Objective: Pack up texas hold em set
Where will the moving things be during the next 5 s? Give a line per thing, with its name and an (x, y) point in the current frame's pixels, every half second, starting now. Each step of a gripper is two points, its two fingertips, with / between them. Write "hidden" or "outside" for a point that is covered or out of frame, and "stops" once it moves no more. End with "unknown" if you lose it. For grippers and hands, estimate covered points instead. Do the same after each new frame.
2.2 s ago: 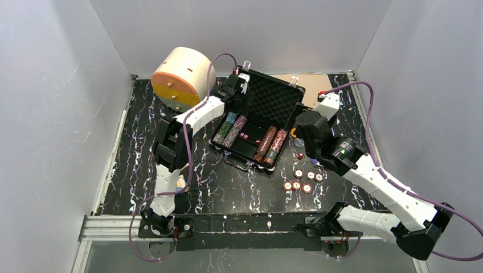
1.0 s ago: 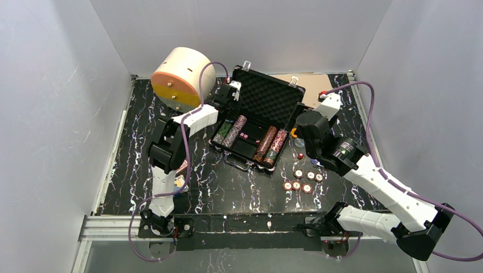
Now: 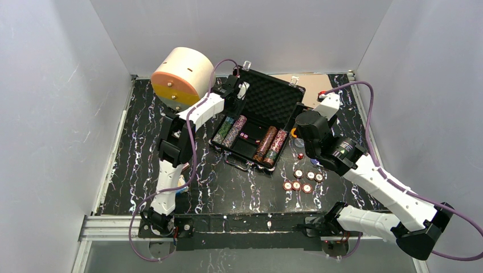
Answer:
robot's left gripper: (230, 116)/(236, 118) (229, 110)/(236, 113) (230, 116)/(236, 118) (230, 116)/(236, 119) (228, 115)/(237, 119) (225, 109)/(240, 114) (207, 99)/(227, 97) (199, 109)/(217, 104) (200, 116)/(218, 112) (200, 121)/(217, 117) (199, 122)/(217, 118)
robot's right gripper: (291, 116)/(312, 123) (290, 117)/(312, 123) (290, 117)/(312, 123) (290, 117)/(311, 123) (289, 117)/(310, 124) (287, 118)/(309, 123) (249, 116)/(269, 116) (223, 112)/(240, 107) (227, 113)/(236, 110) stops

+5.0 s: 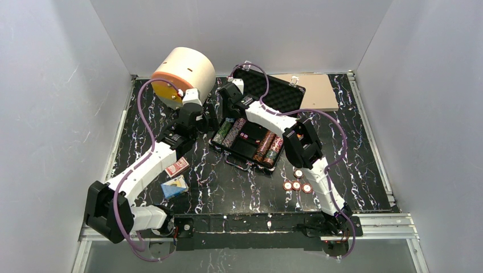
robot's right gripper: (226, 113)/(236, 113) (226, 115)/(235, 115) (229, 113)/(237, 115) (228, 114)/(236, 119) (227, 111)/(237, 119) (230, 109)/(241, 116) (228, 111)/(238, 115) (229, 108)/(233, 109) (225, 103)/(236, 106) (226, 113)/(235, 114) (227, 113)/(236, 114)

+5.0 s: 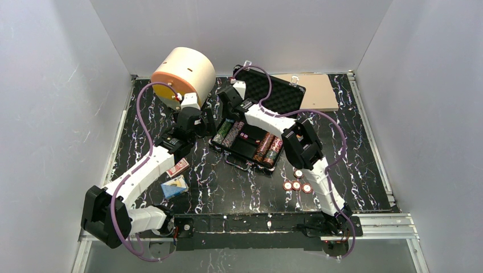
blue poker chip stack: (230, 118) (232, 115) (247, 121) (247, 124) (247, 127) (255, 125) (267, 130) (272, 134) stops
robot's left gripper: (195, 126)/(213, 123) (195, 126)/(213, 123) (193, 126)/(212, 122) (192, 127)/(211, 124) (195, 127)/(214, 123) (217, 126)/(233, 124) (239, 118)/(246, 118) (237, 121)/(244, 122) stops
robot's right gripper: (227, 113)/(236, 114) (230, 106)/(239, 109) (247, 115)/(255, 120) (244, 120)/(250, 127) (247, 121)/(254, 128) (254, 116)/(261, 122) (266, 124)/(275, 128) (272, 124)/(281, 128) stops

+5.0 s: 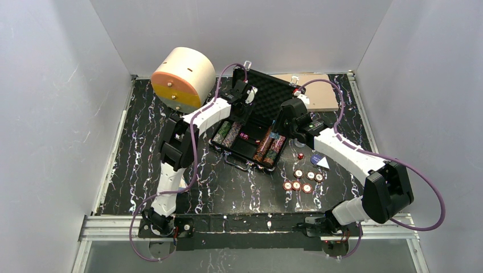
purple poker chip stack: (238, 124) (235, 118) (231, 121) (230, 121) (229, 121) hidden hidden (229, 120) stops
robot's left gripper: (238, 120)/(244, 122) (237, 112)/(243, 114) (232, 114)/(238, 116) (230, 115)/(236, 117) (231, 113)/(233, 113) (226, 116)/(238, 121) (230, 113)/(238, 117) stops

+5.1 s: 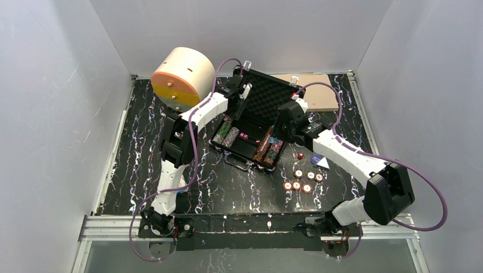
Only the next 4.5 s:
robot's left gripper: (229, 116)/(236, 119) (230, 117)/(237, 119) (225, 121)/(239, 128) (226, 110)/(243, 117) (228, 114)/(239, 118) (229, 116)/(235, 118) (228, 112)/(234, 115) (231, 114)/(236, 116) (227, 122)/(235, 125) (229, 121)/(235, 123)

